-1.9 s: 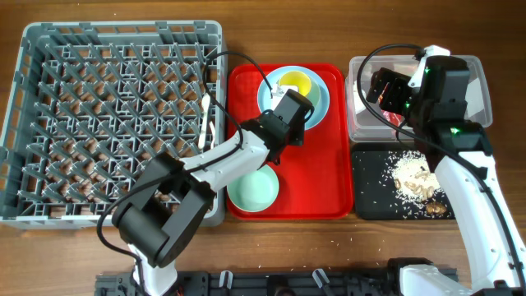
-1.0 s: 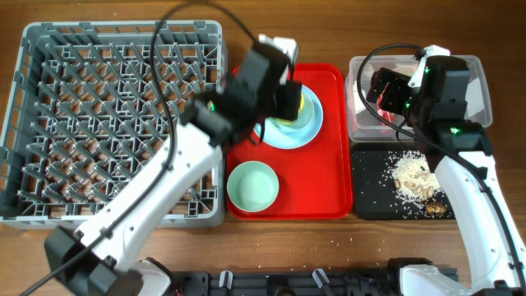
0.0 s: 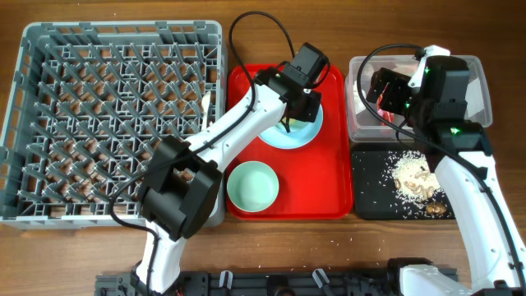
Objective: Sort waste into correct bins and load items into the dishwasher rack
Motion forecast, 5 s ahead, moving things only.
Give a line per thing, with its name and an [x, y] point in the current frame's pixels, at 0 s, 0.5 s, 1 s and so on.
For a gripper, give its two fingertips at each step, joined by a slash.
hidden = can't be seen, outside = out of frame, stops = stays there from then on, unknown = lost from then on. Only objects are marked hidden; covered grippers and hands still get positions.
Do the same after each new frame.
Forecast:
yellow cup: [288, 111] [288, 111] [211, 41] [208, 57] [202, 66] [197, 74] [196, 78] stops
light blue bowl: [290, 109] [290, 109] [290, 109] [290, 109] [290, 109] [290, 109] [290, 109] [290, 109] [290, 109] [290, 109] [262, 89]
robot's left gripper: [301, 106]/[308, 108] [296, 103]/[296, 103] [208, 31]/[208, 30] [204, 49]/[204, 49] [196, 66]/[199, 54] [151, 52]/[182, 32] [195, 56]/[195, 56] [202, 70]/[202, 70] [257, 76]/[263, 76] [313, 115]/[322, 118] [307, 117]/[307, 117]

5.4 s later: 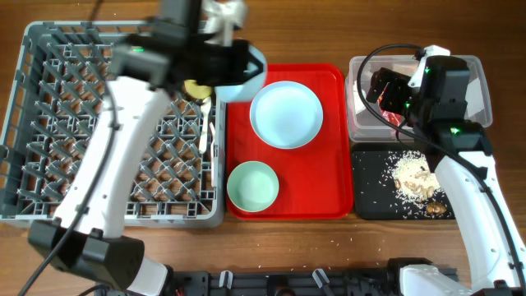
light blue bowl: [239, 74] [195, 115] [197, 118] [196, 125] [197, 127] [193, 130] [184, 136] stops
robot's left gripper: [262, 70]/[262, 70] [199, 106]/[199, 106] [192, 104]/[192, 104] [190, 122]/[190, 118] [152, 103]/[153, 98] [230, 120]/[230, 120] [157, 120]/[157, 120] [241, 139]/[249, 139] [269, 180]/[287, 185] [269, 191]/[280, 195] [272, 201]/[280, 205]

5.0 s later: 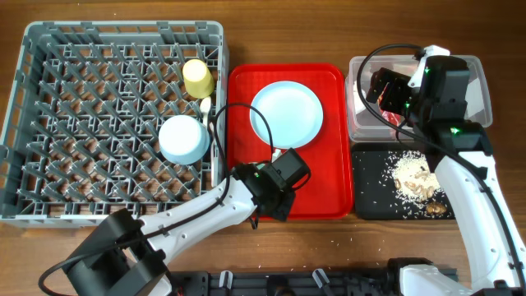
mint green bowl: [254, 187] [255, 189] [254, 183] [251, 155] [190, 162] [208, 170] [196, 184] [191, 190] [190, 191] [187, 189] [185, 188]
robot's left gripper: [272, 201]/[280, 205] [273, 201]/[279, 204] [274, 201]/[274, 201] [275, 157]/[275, 157] [188, 153]/[188, 152] [204, 161]/[204, 161] [195, 164]/[195, 164] [154, 164]/[178, 142] [215, 183]/[215, 183] [168, 193]/[168, 193] [190, 177]/[190, 177]

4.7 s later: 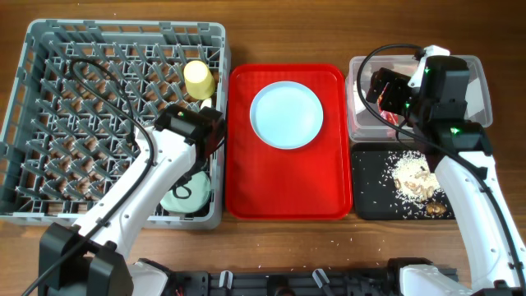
light blue plate: [286, 115] [286, 115] [286, 115] [286, 115] [286, 115] [286, 115] [288, 122] [291, 130] [275, 125] [226, 100] [177, 74]
robot's left gripper: [141, 187]/[141, 187] [199, 181]/[199, 181] [141, 175]/[141, 175] [171, 175]/[171, 175] [186, 116]/[189, 115] [289, 119]/[292, 119] [300, 162]/[300, 162] [217, 140]/[237, 141] [250, 133]/[266, 133] [258, 132]/[261, 132] [206, 60]/[206, 60]

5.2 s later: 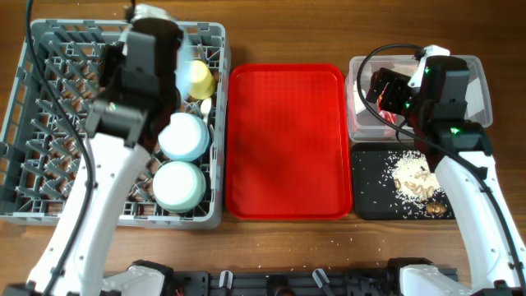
light blue plate: [155, 62] [141, 64] [150, 74] stops
robot's left gripper: [116, 49]/[116, 49] [124, 45]/[124, 45] [144, 47]/[150, 53] [197, 42]/[243, 59] [212, 48]/[255, 61] [212, 48]/[255, 61] [213, 48]/[256, 61] [213, 48]/[256, 61] [213, 48]/[256, 61] [212, 52]/[255, 65] [137, 124]/[187, 130]
robot's right gripper: [374, 75]/[414, 87] [374, 75]/[414, 87] [374, 75]/[414, 87] [374, 75]/[414, 87] [374, 75]/[414, 87] [382, 85]/[423, 96] [402, 137]/[447, 140] [378, 149]/[422, 149] stops

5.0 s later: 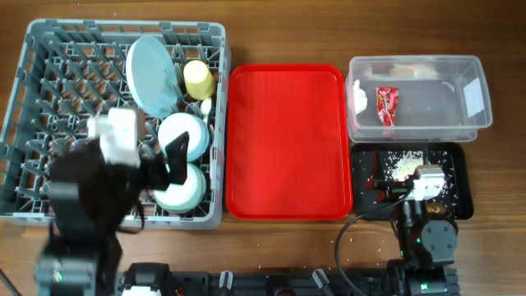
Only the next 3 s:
robot's left gripper: [137, 124]/[187, 130] [134, 144]/[180, 151] [140, 153]/[185, 158] [132, 156]/[177, 156] stops

